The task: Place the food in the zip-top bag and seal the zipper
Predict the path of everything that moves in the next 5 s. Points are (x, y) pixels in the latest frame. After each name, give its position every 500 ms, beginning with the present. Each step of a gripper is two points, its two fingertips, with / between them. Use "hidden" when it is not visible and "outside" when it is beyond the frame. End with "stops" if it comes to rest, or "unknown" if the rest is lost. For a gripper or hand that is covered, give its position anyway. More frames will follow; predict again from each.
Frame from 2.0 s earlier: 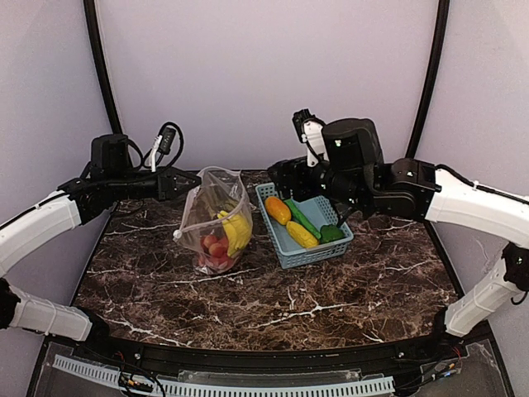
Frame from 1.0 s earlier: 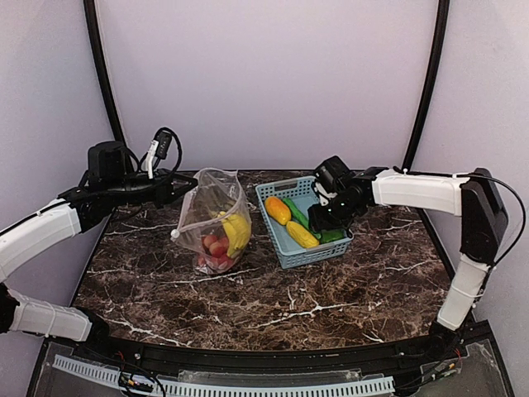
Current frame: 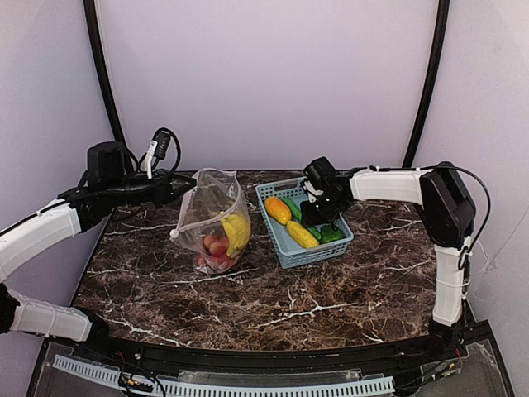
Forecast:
clear zip-top bag: (214, 221) (214, 221) (214, 221) (214, 221) (214, 221) (214, 221) (214, 221) (210, 218) (200, 211) (206, 228) (213, 238)
green cucumber: (303, 219) (303, 220) (303, 220) (304, 220) (304, 219) (306, 216) (309, 211) (317, 183) (308, 184) (289, 211) (269, 249)
yellow banana bunch: (235, 232) (235, 232) (235, 232) (235, 232) (235, 232) (235, 232) (235, 232) (232, 231) (221, 227) (220, 235) (223, 241)
red fruit cluster: (214, 252) (214, 252) (214, 252) (214, 252) (214, 252) (214, 252) (214, 252) (211, 250) (196, 241) (195, 246) (195, 247)
left gripper: (196, 181)/(196, 184) (196, 181)/(196, 184) (196, 181)/(196, 184) (196, 181)/(196, 184) (196, 181)/(196, 184) (196, 181)/(196, 184) (196, 181)/(196, 184) (194, 174)/(194, 178) (190, 161)/(190, 164) (204, 190)/(204, 194) (219, 204)/(219, 208)
right gripper: (305, 226)/(315, 215) (305, 226)/(315, 216) (306, 224)/(315, 215) (304, 224)/(314, 214) (302, 226)/(312, 218) (302, 223)/(312, 217) (306, 216)/(314, 210) (314, 190)/(322, 185) (304, 188)/(312, 182) (283, 214)/(291, 205) (263, 253)/(270, 243)

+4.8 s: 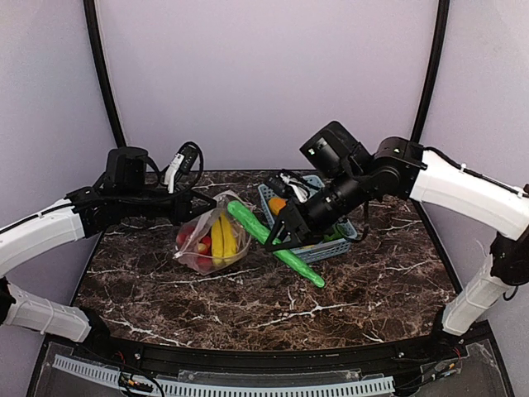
green cucumber: (273, 242) (261, 263) (251, 249) (234, 255) (234, 252) (233, 251) (232, 249) (227, 246) (223, 235) (216, 229) (214, 229)
left gripper: (217, 202)/(217, 205) (225, 209)/(225, 212) (229, 220)/(229, 223) (230, 213)/(230, 216) (228, 208)/(228, 211) (227, 204)/(227, 208) stops
right gripper: (267, 247)/(274, 237) (254, 265)/(261, 255) (245, 244)/(249, 235) (250, 239)/(231, 228) (250, 227)/(235, 220) (252, 265)/(247, 249) (249, 266)/(245, 249) (248, 262)/(244, 245) (240, 251)/(236, 233) (233, 243)/(228, 225) (232, 242)/(227, 223)

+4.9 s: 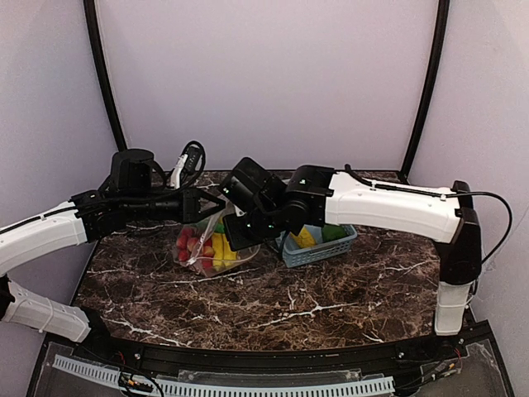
green cucumber: (214, 227) (216, 241) (215, 240) (214, 239) (213, 245) (213, 246) stops
yellow corn cob: (301, 234) (301, 234) (301, 234) (301, 234) (301, 234) (301, 234) (297, 232) (296, 231) (305, 215) (281, 202) (248, 229)
left gripper: (226, 203)/(226, 206) (226, 203)/(226, 206) (223, 200)/(223, 203) (212, 192)/(212, 195) (213, 202)/(213, 206) stops
right gripper: (231, 241)/(226, 223) (235, 250)/(228, 222) (256, 233)/(245, 217) (306, 231)/(302, 217) (304, 243)/(311, 229) (296, 244)/(306, 231) (297, 245)/(307, 234) (298, 244)/(307, 234) (308, 231)/(315, 219) (289, 221)/(294, 206) (258, 248)/(262, 231)

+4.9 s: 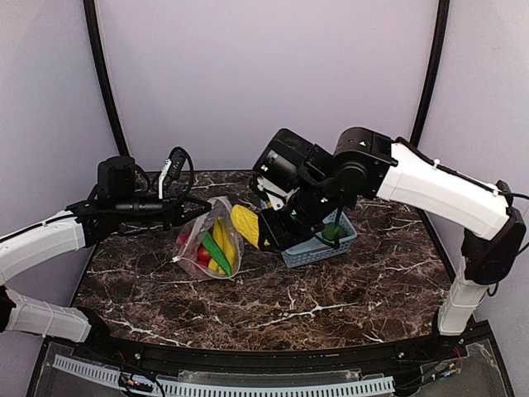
yellow corn cob: (251, 227) (235, 234) (228, 238) (227, 234) (226, 237) (226, 241) stops
right gripper: (261, 247)/(265, 230) (245, 253)/(249, 236) (237, 256)/(240, 236) (231, 248)/(236, 229) (225, 242)/(231, 223) (225, 241)/(228, 220) (242, 231)/(236, 216) (295, 227)/(294, 213) (325, 228)/(333, 215) (325, 231)/(343, 224) (321, 234)/(345, 229)

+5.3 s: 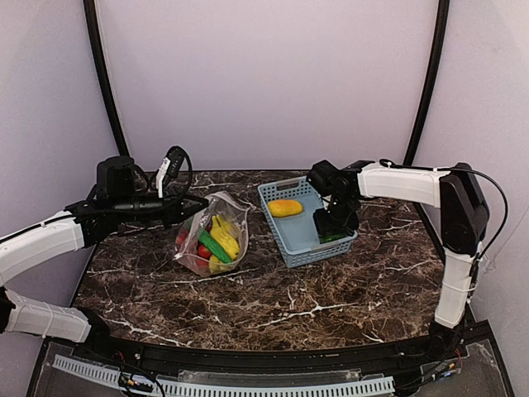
green bell pepper: (332, 233) (329, 234) (329, 232) (319, 218) (278, 207) (234, 219) (218, 225) (222, 225) (221, 228) (218, 231) (217, 231)
right gripper: (319, 237)/(345, 231) (317, 239)/(342, 233) (317, 235)/(340, 230) (312, 222)/(328, 212) (279, 218)/(288, 200) (237, 232)/(247, 213) (220, 239)/(224, 218) (220, 240)/(225, 218) (218, 242)/(218, 218) (218, 241)/(209, 216) (237, 230)/(226, 207)

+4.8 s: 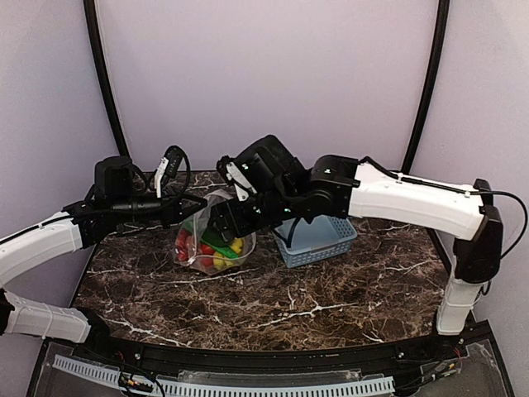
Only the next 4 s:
right gripper: (222, 237)/(211, 213) (269, 215)/(256, 196) (291, 212)/(285, 194) (291, 205)/(293, 190) (289, 203)/(295, 189) (284, 213)/(290, 197) (281, 218)/(287, 201) stops

